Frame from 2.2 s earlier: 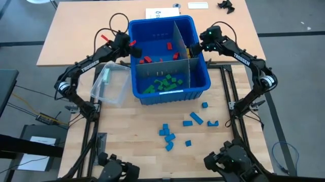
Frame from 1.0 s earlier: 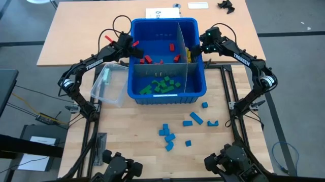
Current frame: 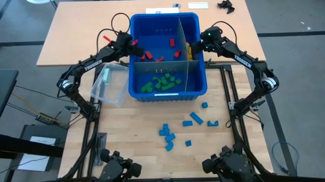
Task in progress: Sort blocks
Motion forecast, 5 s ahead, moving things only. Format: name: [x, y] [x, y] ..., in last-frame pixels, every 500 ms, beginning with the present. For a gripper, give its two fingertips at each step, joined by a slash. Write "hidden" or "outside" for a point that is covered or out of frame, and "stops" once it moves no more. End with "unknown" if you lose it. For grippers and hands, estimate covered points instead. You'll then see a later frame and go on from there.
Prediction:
blue divided plastic bin: [167, 57] [167, 50] [166, 56] [166, 60] [168, 62] stops
robot's left gripper: [133, 46]/[137, 47] [135, 41]/[139, 43] [134, 42]/[139, 44] [133, 48]/[137, 50] [131, 42]/[139, 46] [136, 53]/[142, 62] [144, 82]/[147, 92] [142, 87]/[145, 97] stops
robot's right gripper: [196, 45]/[199, 44] [197, 41]/[201, 39] [197, 41]/[201, 40] [194, 46]/[197, 45] [196, 42]/[202, 38] [202, 79]/[205, 71] [210, 103]/[213, 96] [205, 110]/[212, 106] [202, 107]/[209, 104] [203, 109]/[207, 108] [208, 114]/[211, 111]

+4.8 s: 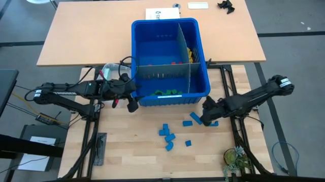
long blue block: [197, 118] [197, 118] [197, 118] [197, 118] [197, 118] [195, 119] [193, 121] [190, 114] hidden hidden hidden
robot's right gripper: [206, 114]/[209, 111] [199, 102]/[202, 99] [198, 88]/[203, 83] [196, 119]/[198, 112] [197, 123]/[202, 116] [197, 122]/[201, 116] [197, 125]/[198, 121] [193, 103]/[195, 98] [196, 87]/[200, 82] [190, 118]/[192, 109] [187, 129]/[188, 120]

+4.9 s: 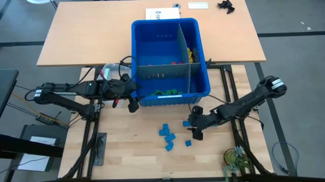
blue rectangular block: [187, 123] [187, 123] [187, 122] [186, 121] [185, 121] hidden hidden hidden [195, 83] stops
robot's left gripper: [143, 87]/[146, 97] [143, 87]/[146, 97] [143, 87]/[146, 97] [146, 85]/[149, 95] [148, 82]/[151, 92] [148, 82]/[152, 91] [148, 83]/[151, 93] [149, 88]/[151, 98] [149, 88]/[152, 98] [148, 90]/[151, 99] [149, 93]/[152, 103]
robot's right gripper: [187, 129]/[188, 120] [185, 129]/[184, 119] [185, 124]/[185, 121] [187, 122]/[187, 119] [184, 126]/[184, 117] [181, 124]/[181, 120] [181, 123]/[181, 118] [182, 105]/[182, 100] [190, 85]/[192, 81] stops

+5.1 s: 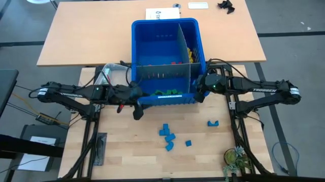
blue arch block: [213, 123] [213, 123] [213, 123] [213, 123] [213, 123] [213, 123] [213, 123] [213, 123] [211, 123] [203, 124] [199, 105]
robot's right gripper: [192, 85]/[194, 80] [195, 82]/[198, 79] [194, 92]/[198, 84] [201, 121]/[201, 112] [202, 128]/[203, 118] [212, 133]/[210, 123] [215, 128]/[217, 119] [213, 128]/[214, 123] [211, 129]/[211, 128] [202, 128]/[202, 127] [192, 112]/[192, 111]

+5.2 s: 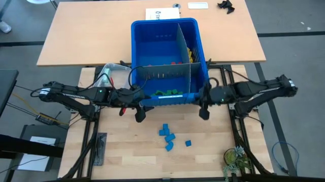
blue arch block: [198, 97] [197, 79] [200, 74] [201, 75] [201, 77] hidden hidden hidden hidden hidden hidden
robot's right gripper: [190, 102]/[191, 101] [193, 83]/[194, 82] [198, 76]/[198, 75] [198, 80]/[199, 79] [198, 80]/[198, 79] [196, 83]/[199, 77] [194, 117]/[193, 108] [195, 143]/[192, 133] [191, 147]/[189, 138] [189, 147]/[187, 139] [188, 144]/[187, 141]

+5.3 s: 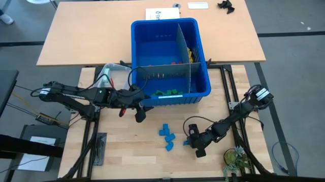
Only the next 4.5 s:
small blue cube: [186, 143] [187, 139] [194, 99] [195, 78] hidden hidden hidden hidden hidden hidden
robot's left gripper: [151, 98]/[154, 108] [151, 98]/[154, 108] [152, 98]/[154, 107] [151, 97]/[154, 107] [153, 101]/[155, 111] [155, 111]/[157, 121] [153, 114]/[155, 124] [158, 117]/[158, 128] [162, 126]/[161, 135] [162, 129]/[161, 136]
robot's right gripper: [187, 144]/[187, 143] [189, 139]/[189, 139] [191, 98]/[191, 98] [197, 80]/[197, 80] [190, 99]/[192, 92] [179, 128]/[177, 119] [172, 134]/[171, 126] stops

